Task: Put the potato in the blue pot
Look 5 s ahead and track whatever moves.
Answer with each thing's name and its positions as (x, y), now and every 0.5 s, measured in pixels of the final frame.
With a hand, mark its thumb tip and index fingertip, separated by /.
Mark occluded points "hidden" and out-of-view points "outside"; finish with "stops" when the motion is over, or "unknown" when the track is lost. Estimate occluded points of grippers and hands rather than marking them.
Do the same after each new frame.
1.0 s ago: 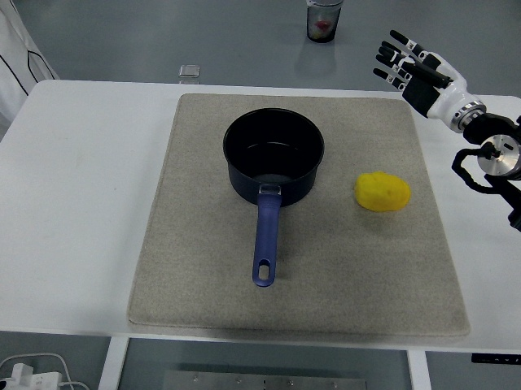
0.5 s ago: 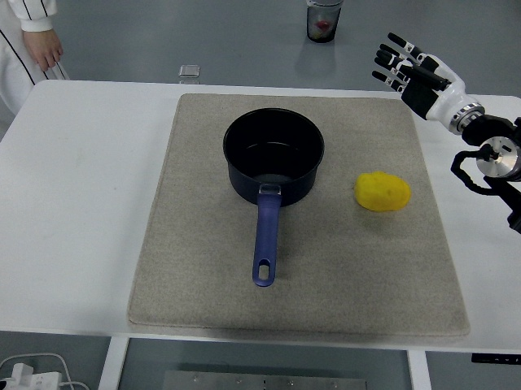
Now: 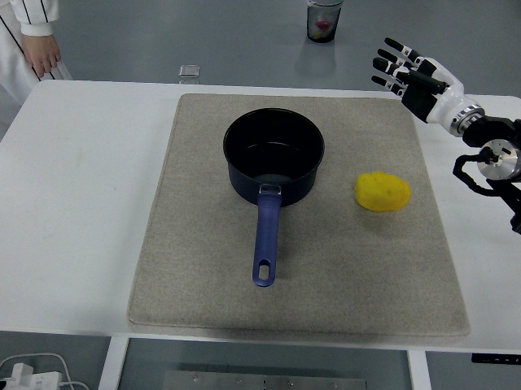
yellow potato: (382, 192) (382, 192) (382, 192) (382, 192) (382, 192) (382, 192) (382, 192) (382, 192) (382, 192) (382, 192) (383, 158)
right black and white robot hand: (397, 75)/(386, 39) (412, 76)/(398, 37) (393, 88)/(396, 52) (390, 143)/(378, 95) (400, 176)/(378, 127) (406, 191)/(380, 143) (393, 199)/(367, 151) (385, 210)/(360, 163) (387, 211)/(364, 168) (386, 210)/(365, 173) (386, 177)/(366, 139)
human hand on the left: (59, 58)/(55, 68) (64, 68)/(59, 77) (84, 67)/(80, 77) (66, 62)/(63, 73) (52, 66)/(48, 77) (49, 70)/(44, 79) (46, 67)/(42, 76) (58, 55)/(54, 65) (61, 48)/(58, 60) (61, 50)/(58, 61) (57, 58)/(54, 67)

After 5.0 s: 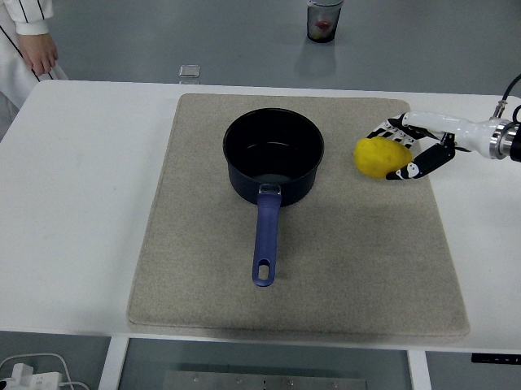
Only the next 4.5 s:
yellow potato: (383, 158) (356, 109) (303, 114) (280, 120) (261, 129) (265, 139) (269, 147) (282, 170) (278, 172) (278, 172)
right black and white robot hand: (386, 177)/(366, 139) (360, 129)/(339, 88) (311, 132)/(285, 94) (288, 138)/(262, 101) (269, 147)/(243, 111) (274, 156)/(249, 119) (277, 156)/(252, 116) (284, 142)/(253, 101) (295, 99)/(283, 57) (325, 57)/(331, 23)
human hand on the left: (57, 58)/(54, 67) (54, 59)/(50, 69) (55, 58)/(51, 67) (56, 58)/(52, 68) (57, 59)/(53, 68) (57, 59)/(53, 69) (55, 59)/(52, 69) (54, 59)/(51, 68) (52, 59)/(48, 69) (46, 59)/(43, 69)

